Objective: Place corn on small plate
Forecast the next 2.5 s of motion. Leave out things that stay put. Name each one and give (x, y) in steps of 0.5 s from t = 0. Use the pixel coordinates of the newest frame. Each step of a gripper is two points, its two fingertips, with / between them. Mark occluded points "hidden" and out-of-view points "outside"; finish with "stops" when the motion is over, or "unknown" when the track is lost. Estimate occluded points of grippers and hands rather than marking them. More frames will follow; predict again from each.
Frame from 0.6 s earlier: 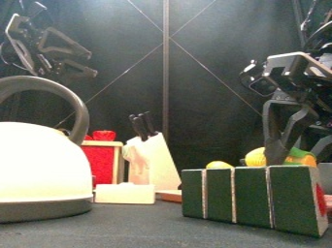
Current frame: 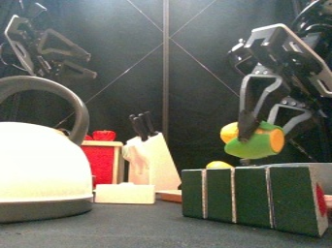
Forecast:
toy corn with green husk: (253, 140) (194, 136) (159, 146) (135, 163) (126, 177) (125, 179)
right gripper: (242, 141)/(261, 140) (185, 137)/(203, 139) (148, 148)/(169, 150) (125, 161)/(148, 164) (117, 165)/(143, 173) (114, 165)/(144, 174)

